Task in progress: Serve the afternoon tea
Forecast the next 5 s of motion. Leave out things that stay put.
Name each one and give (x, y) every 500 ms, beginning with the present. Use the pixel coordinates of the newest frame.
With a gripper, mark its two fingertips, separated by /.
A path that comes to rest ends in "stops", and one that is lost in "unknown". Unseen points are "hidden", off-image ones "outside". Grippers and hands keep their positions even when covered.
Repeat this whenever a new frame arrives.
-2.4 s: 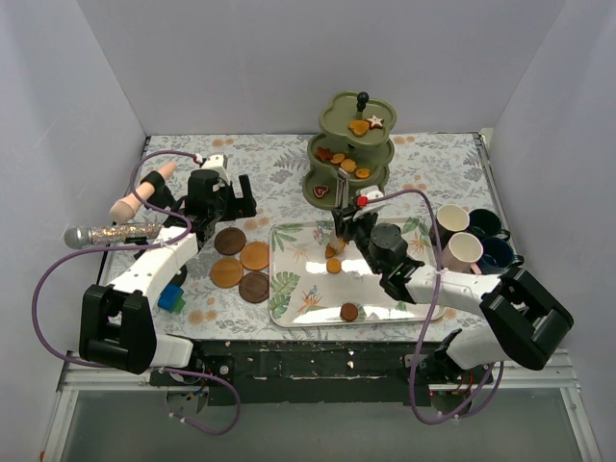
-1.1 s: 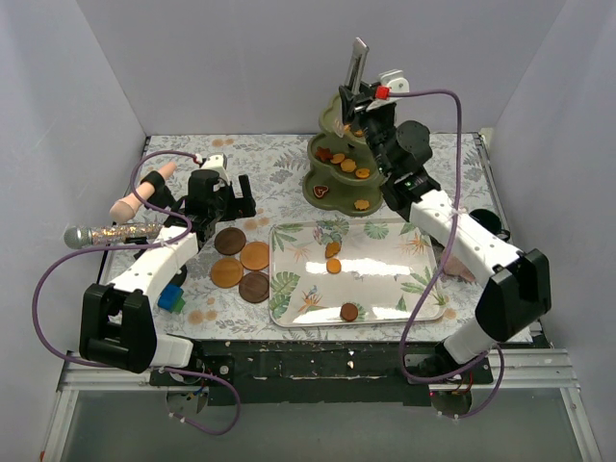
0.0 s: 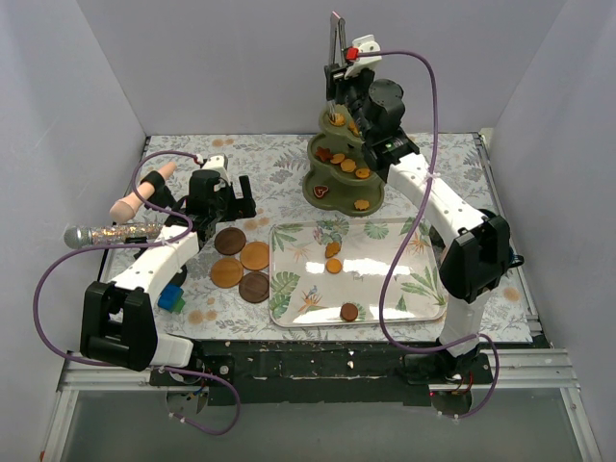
metal tongs: (336, 65) (332, 97) (328, 128) (335, 197) (334, 217) (329, 228) (329, 235) (335, 230) (341, 225) (336, 206) (326, 191)
right gripper: (327, 68)/(345, 67) (323, 101)/(341, 100) (319, 134)/(337, 133) (328, 197)/(343, 195) (327, 219)/(341, 217) (323, 228)/(337, 227) (322, 234)/(336, 233) (328, 228)/(342, 227) (334, 223)/(348, 222) (329, 211)/(342, 207) (320, 197)/(332, 191)

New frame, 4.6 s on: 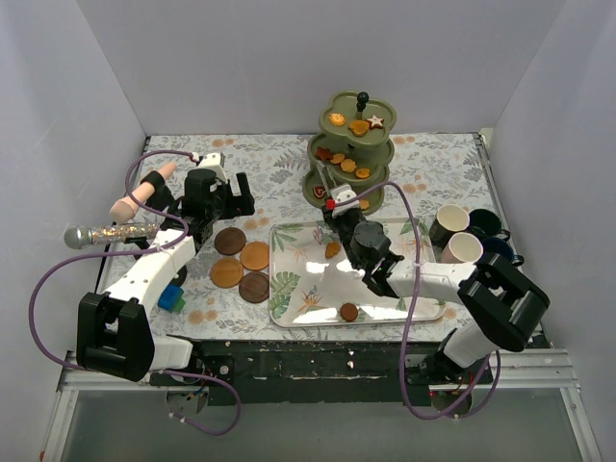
metal tongs: (334, 200) (323, 188) (312, 179) (307, 180) (307, 176) (306, 177) (303, 180) (302, 189) (322, 206) (331, 215) (331, 216)
right gripper: (326, 207)/(340, 202) (318, 194)/(329, 188) (311, 186)/(320, 178) (307, 186)/(314, 177) (307, 183)/(314, 173) (307, 184)/(314, 173) (304, 187)/(311, 177) (301, 195)/(310, 188) (316, 208)/(330, 206) (322, 215)/(339, 215) (322, 217)/(339, 217)

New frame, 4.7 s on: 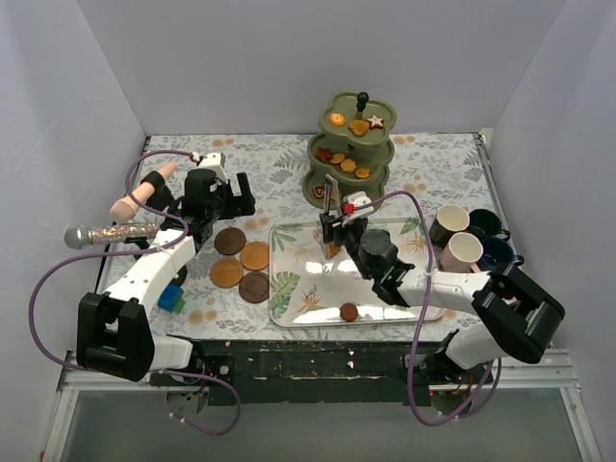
metal tongs: (331, 216) (331, 217) (339, 212) (347, 208) (364, 198) (389, 182) (391, 174) (385, 173) stops
orange fish-shaped cookie: (332, 249) (332, 249) (339, 245) (346, 240) (361, 230) (379, 214) (379, 205) (374, 202) stops
right gripper: (322, 217)/(339, 217) (322, 217)/(339, 218) (331, 213)/(346, 214) (339, 210)/(354, 210) (358, 200)/(372, 201) (382, 183)/(396, 185) (384, 172)/(398, 176) (378, 169)/(392, 172) stops

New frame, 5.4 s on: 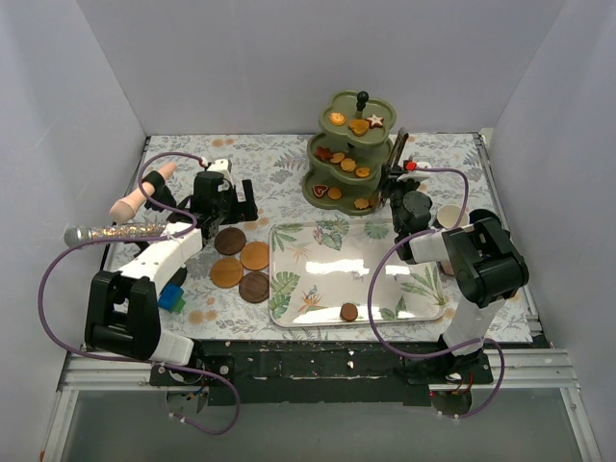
metal tongs: (390, 168) (391, 166) (393, 165) (395, 166) (395, 166) (394, 165) (391, 163) (390, 163) (392, 165) (398, 172) (380, 193)
right gripper: (383, 167)/(397, 170) (384, 165)/(398, 169) (386, 164)/(400, 168) (388, 165)/(401, 169) (388, 165)/(402, 169) (388, 164)/(401, 168) (386, 162)/(398, 166) (383, 161)/(398, 165) (384, 162)/(399, 167) (390, 170)/(405, 175) (373, 193)/(388, 196)

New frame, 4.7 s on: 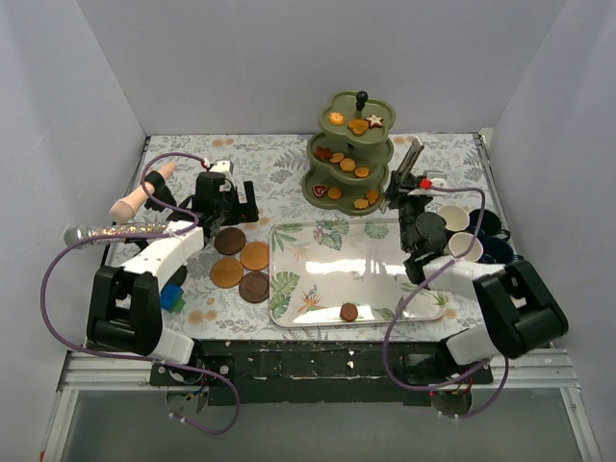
metal tongs: (401, 175) (363, 209) (341, 257) (340, 273) (343, 285) (347, 288) (351, 289) (355, 261) (388, 155) (392, 122) (395, 93)
right gripper: (394, 173)/(409, 178) (355, 209)/(371, 212) (332, 259)/(350, 259) (331, 274)/(349, 273) (333, 285)/(351, 284) (337, 287)/(355, 286) (342, 288)/(359, 288) (346, 259)/(363, 260) (378, 152)/(394, 156) (383, 120)/(398, 124) (387, 91)/(401, 96)

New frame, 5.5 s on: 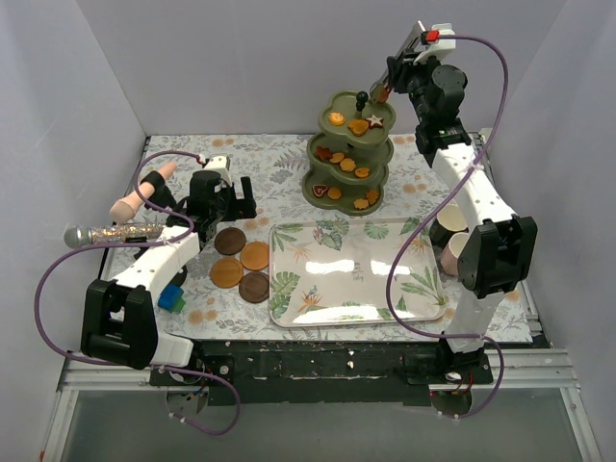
metal tongs: (398, 63) (392, 64) (388, 66) (387, 63) (391, 57) (412, 55) (451, 93) (463, 122) (454, 145) (439, 160) (433, 166)
round brown cookie: (381, 94) (375, 98) (372, 100) (372, 103) stops
right gripper: (391, 60)/(403, 66) (384, 62)/(398, 69) (378, 64)/(394, 70) (377, 62)/(394, 68) (381, 58)/(398, 64) (403, 55)/(419, 61) (445, 90)/(458, 96) (458, 120)/(470, 124) (448, 143)/(460, 144) (432, 155)/(445, 156) (424, 162)/(439, 163)

